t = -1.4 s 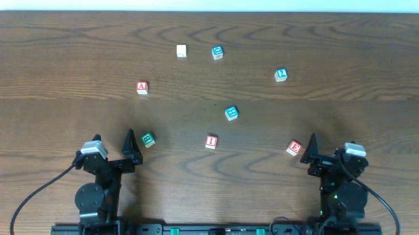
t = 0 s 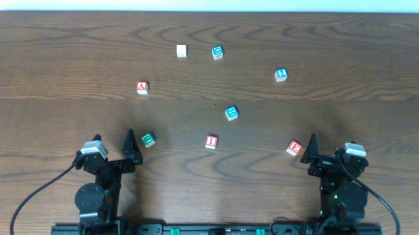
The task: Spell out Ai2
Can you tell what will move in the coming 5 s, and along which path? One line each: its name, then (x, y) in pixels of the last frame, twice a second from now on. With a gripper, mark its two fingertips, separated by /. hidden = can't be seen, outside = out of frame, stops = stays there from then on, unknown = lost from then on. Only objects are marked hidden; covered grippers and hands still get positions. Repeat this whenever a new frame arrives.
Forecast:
robot's right gripper: (314, 134)/(350, 142) (319, 132)/(355, 140) (300, 134)/(328, 139) (295, 130)/(318, 129) (271, 95)/(298, 91) (200, 131)/(230, 121) (187, 132)/(217, 124) (198, 143)/(223, 139) (201, 143)/(220, 142) (203, 142)/(218, 141) (207, 143)/(219, 141)

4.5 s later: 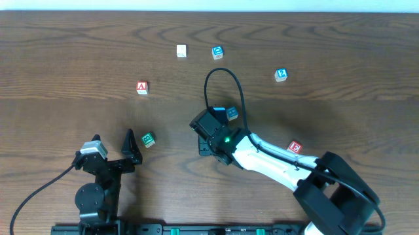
robot's right gripper: (203, 142)/(218, 141) (207, 143)/(219, 141) (208, 144)/(218, 142) (210, 144)/(218, 143) (206, 132)/(214, 130) (217, 88)/(225, 89) (217, 86)/(224, 86) (209, 98)/(216, 99) (213, 101)/(220, 102) (212, 101)/(220, 102) (210, 101)/(223, 102)

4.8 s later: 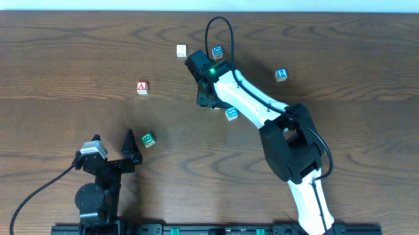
blue letter H block: (231, 113) (231, 113) (231, 113) (231, 113) hidden hidden hidden hidden (246, 102) stops
robot's right gripper: (211, 101)/(222, 102) (206, 93)/(224, 95) (241, 85)/(241, 85) (216, 103)/(216, 103) (246, 87)/(246, 87) (227, 117)/(227, 117) (222, 121)/(222, 121) (218, 125)/(241, 109) (237, 88)/(237, 88) (273, 65)/(289, 65) (280, 66)/(298, 66)

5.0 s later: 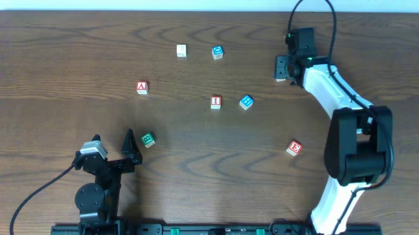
blue number 2 block: (281, 74) hidden hidden hidden hidden hidden hidden (280, 77) (265, 84) (251, 91) (237, 99)
robot's right gripper: (280, 66)/(298, 66) (275, 74)/(291, 73) (276, 74)/(290, 74) (275, 75)/(288, 74) (277, 75)/(286, 74) (277, 75)/(286, 74) (277, 76)/(285, 75) (277, 76)/(285, 76) (225, 72)/(233, 71) (230, 89)/(237, 88) (235, 98)/(242, 97)

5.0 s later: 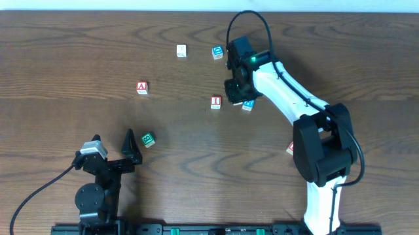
blue letter H block: (248, 104) (259, 102) (259, 102) (259, 102) hidden hidden hidden hidden hidden hidden hidden
blue number 2 block: (237, 99) (249, 97) (243, 98) hidden hidden hidden hidden hidden hidden hidden (229, 102)
robot's right gripper: (235, 98)/(242, 97) (246, 98)/(254, 97) (233, 96)/(240, 95) (231, 96)/(238, 95) (244, 99)/(251, 99) (232, 99)/(240, 99) (230, 102)/(237, 101) (229, 101)/(236, 101) (226, 102)/(240, 101) (227, 102)/(240, 102) (243, 93)/(243, 93)

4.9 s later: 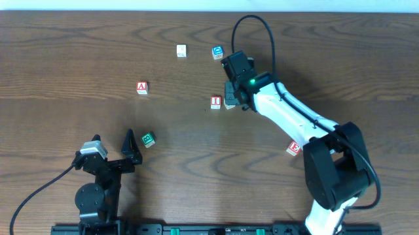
blue number 2 block: (229, 102) (229, 102) (229, 102) hidden hidden hidden hidden (220, 102) (220, 102) hidden hidden
robot's right gripper: (240, 94)/(240, 94) (243, 100)/(243, 100) (239, 101)/(239, 101) (237, 102)/(237, 102) (236, 98)/(236, 98) (236, 99)/(236, 99) (234, 100)/(234, 100) (230, 100)/(230, 100) (231, 84)/(240, 84) (200, 93)/(200, 93) (199, 104)/(199, 104)

